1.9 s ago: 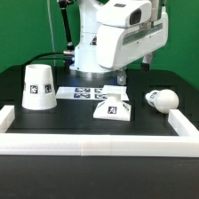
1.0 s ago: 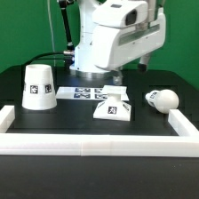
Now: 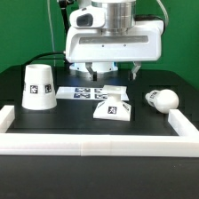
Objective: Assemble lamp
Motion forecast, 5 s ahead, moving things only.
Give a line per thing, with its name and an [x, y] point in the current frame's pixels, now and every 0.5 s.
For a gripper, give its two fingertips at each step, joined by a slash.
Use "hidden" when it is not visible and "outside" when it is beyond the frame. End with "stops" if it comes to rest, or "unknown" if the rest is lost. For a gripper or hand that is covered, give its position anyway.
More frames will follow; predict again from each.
white lamp base: [113, 105] [113, 105] [113, 105] [113, 105] [113, 105] [113, 105] [117, 107] [125, 111] [132, 116] [137, 118] [155, 125]
gripper: [97, 81]/[128, 79] [99, 81]/[129, 83] [102, 86]/[132, 87] [100, 90]/[130, 91] [99, 93]/[129, 94] [102, 93]/[128, 94] [103, 93]/[126, 94] [111, 99]/[135, 98] [121, 105]/[146, 103] [127, 107]/[152, 105] [145, 114]/[172, 112]

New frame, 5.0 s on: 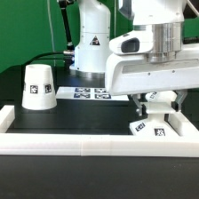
white lamp base: [155, 125] [159, 127] [162, 128] stops
gripper: [145, 114]/[172, 112] [151, 119]/[179, 116] [149, 119]/[182, 116] [144, 101]/[178, 97] [151, 86]/[182, 83] [153, 86]/[179, 82] [157, 89]/[179, 85] [156, 89]/[178, 84] [157, 93]/[178, 88] stops

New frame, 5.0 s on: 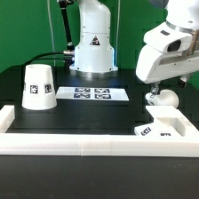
white lamp bulb: [164, 101] [164, 101] [164, 101] [164, 101] [164, 101] [164, 101] hidden hidden [160, 90] [157, 81] [153, 73]
gripper: [157, 94]/[178, 88] [156, 94]/[178, 87] [153, 93]/[174, 87] [153, 94]/[174, 88] [152, 94]/[172, 87] [152, 98]/[173, 91] [151, 106]/[171, 99] [152, 107]/[169, 101] [151, 103]/[168, 97] [146, 82]/[165, 76] [144, 83]/[163, 76]

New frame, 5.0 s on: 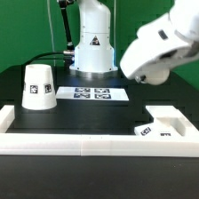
white lamp bulb: [153, 73] [149, 68] [148, 67] [146, 69] [148, 66] [156, 64] [165, 66] [166, 73] [167, 81] [166, 85] [164, 86]
gripper: [144, 83]/[163, 76] [136, 70]/[157, 66] [136, 70]/[158, 67] [135, 69]/[158, 68] [137, 62]/[160, 62] [137, 63]/[160, 63] [157, 67]/[179, 66] [156, 70]/[178, 70] [158, 78]/[180, 77] [155, 84]/[177, 83] [154, 84]/[175, 84]

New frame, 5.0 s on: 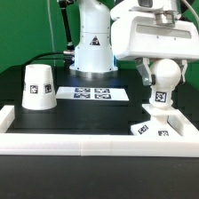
white lamp bulb: [164, 86] [164, 86] [162, 86] [162, 85] [163, 85] [164, 85] [163, 85] [165, 85] [167, 85] [167, 85] [168, 85]
gripper: [154, 84]/[175, 84] [151, 77]/[178, 77] [147, 65]/[174, 66] [152, 70]/[178, 67] [149, 76]/[174, 70] [150, 78]/[175, 72] [153, 79]/[174, 74] [151, 78]/[178, 75] [151, 76]/[183, 77] [152, 75]/[184, 78] [157, 74]/[183, 79]

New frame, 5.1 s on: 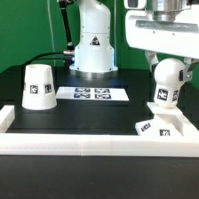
white lamp bulb: [169, 85] [168, 85] [167, 86] [168, 86] [166, 86] [164, 86] [164, 86] [164, 86] [163, 87] stops
gripper: [158, 74]/[183, 79] [162, 74]/[181, 81] [160, 73]/[191, 78] [156, 75]/[194, 77] [154, 78]/[189, 75] [157, 80]/[184, 74] [166, 82]/[180, 75] [172, 84]/[169, 75] [170, 85]/[162, 76] [164, 85]/[159, 77] [162, 85]/[161, 78]

